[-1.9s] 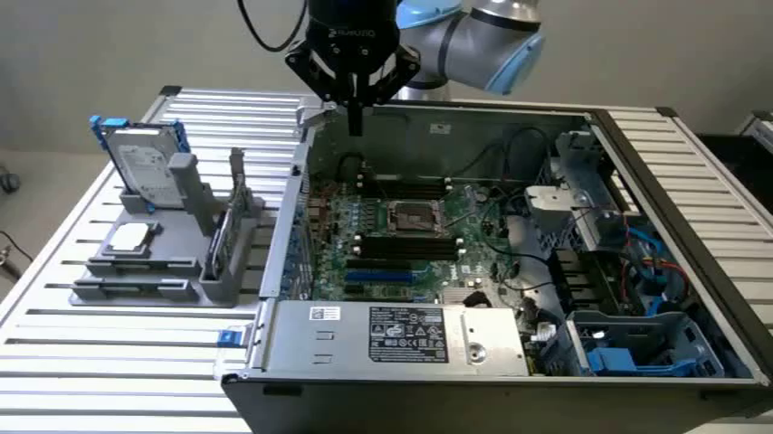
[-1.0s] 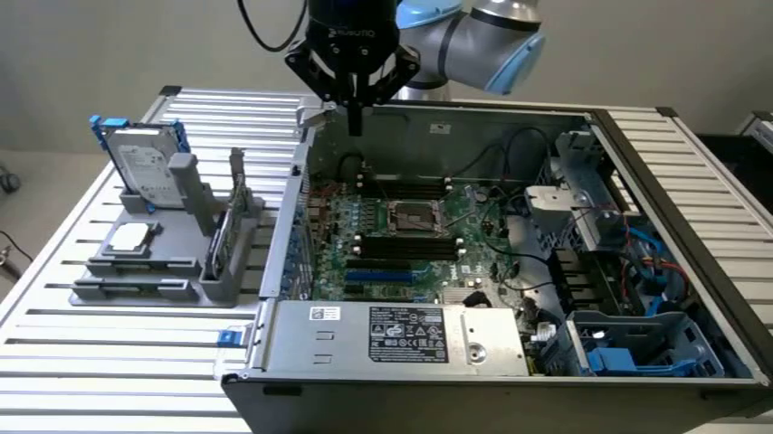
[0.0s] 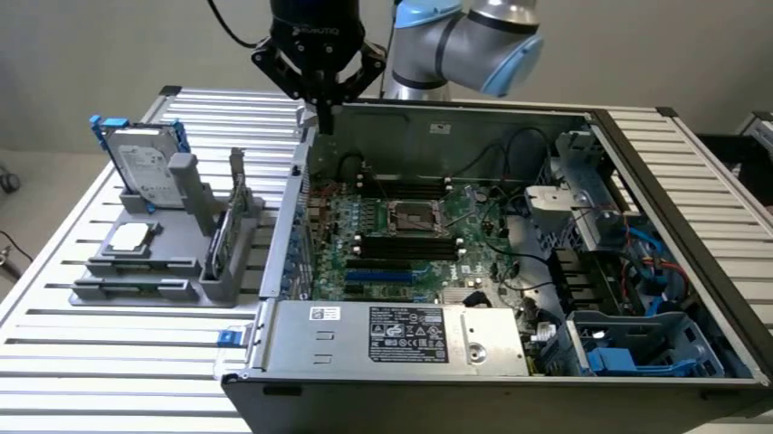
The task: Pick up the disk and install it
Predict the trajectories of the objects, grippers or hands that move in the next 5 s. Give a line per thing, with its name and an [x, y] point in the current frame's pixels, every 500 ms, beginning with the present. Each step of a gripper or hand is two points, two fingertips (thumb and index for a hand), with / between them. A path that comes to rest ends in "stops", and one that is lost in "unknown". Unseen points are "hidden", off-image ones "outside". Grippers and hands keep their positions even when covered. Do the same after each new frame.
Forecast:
gripper: [329, 134]/[328, 134] [309, 130]/[308, 130] [290, 125]/[289, 125] [271, 121]/[270, 121] [253, 118]/[252, 118] [234, 116]/[234, 116] [217, 114]/[216, 114] [199, 113]/[198, 113] [182, 112]/[181, 112] [166, 110]/[165, 110] [151, 107]/[150, 107]

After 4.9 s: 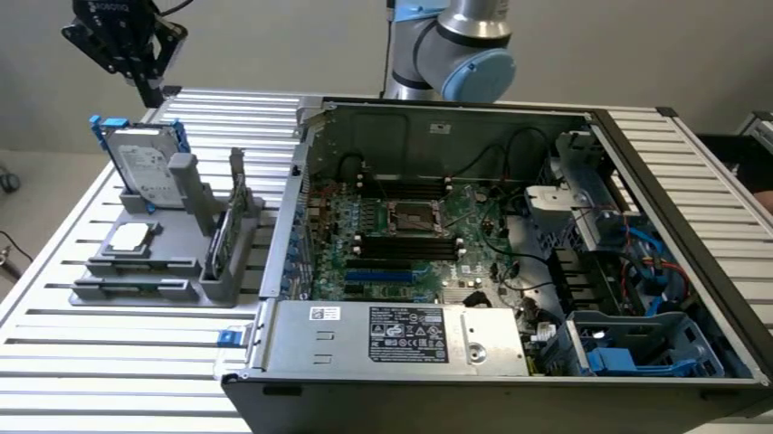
gripper: [154, 108]/[153, 108] [139, 106]/[138, 106] [123, 105]/[123, 105] [111, 104]/[110, 104] stops

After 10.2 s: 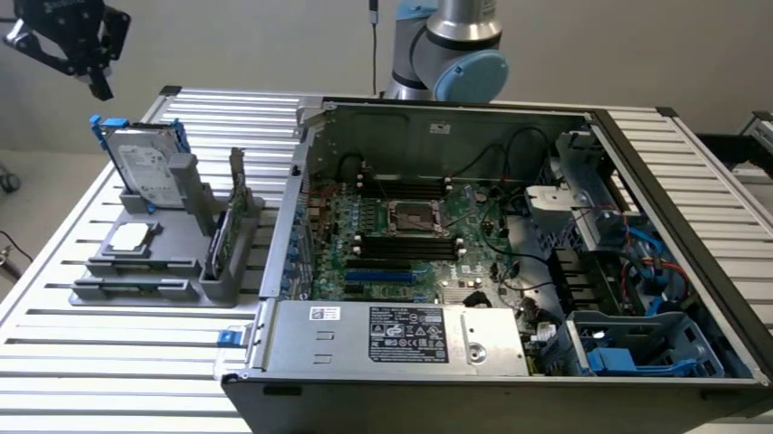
gripper: [106, 101]/[106, 101] [106, 101]/[106, 101] [106, 101]/[106, 101] [106, 101]/[105, 101] [106, 101]/[105, 102] [106, 102]/[106, 102] [106, 102]/[106, 102] [110, 99]/[104, 106] [113, 99]/[103, 113] [117, 103]/[106, 119] [119, 109]/[109, 126]

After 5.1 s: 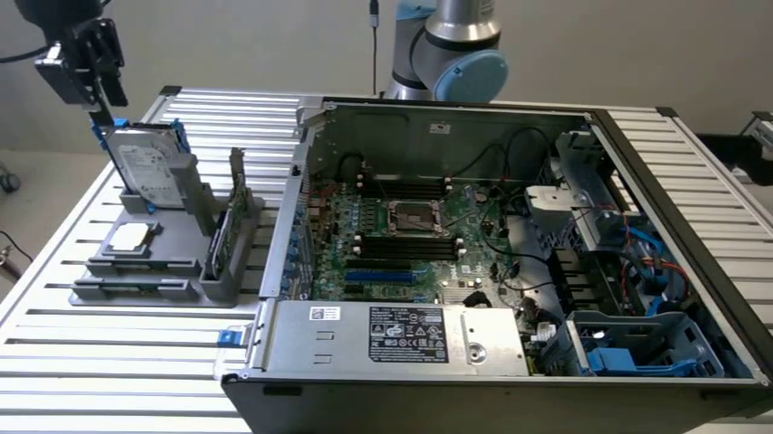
gripper: [120, 109]/[109, 127] [123, 114]/[111, 133] [125, 119]/[113, 139] [127, 125]/[115, 144] [129, 130]/[116, 149] [131, 134]/[118, 153] stops

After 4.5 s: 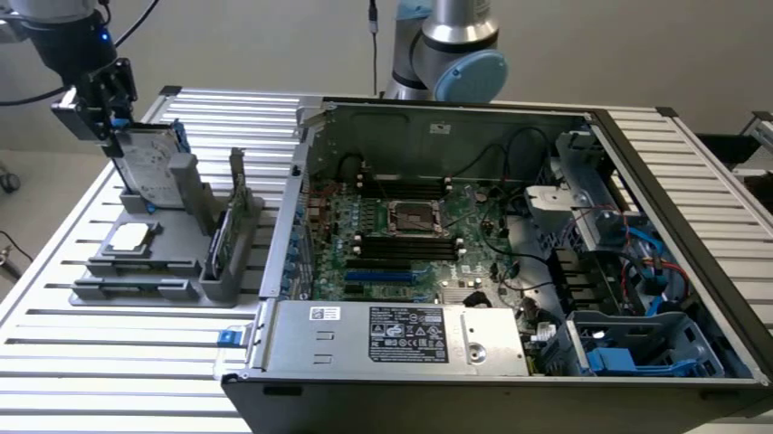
human hand on the left: outside outside outside outside outside outside outside [767, 58]/[762, 54] [710, 56]/[706, 56] [653, 55]/[650, 58] [604, 47]/[602, 52]
human hand on the right: outside outside outside outside outside outside outside outside outside [760, 87]/[765, 93] [699, 93]/[702, 100]

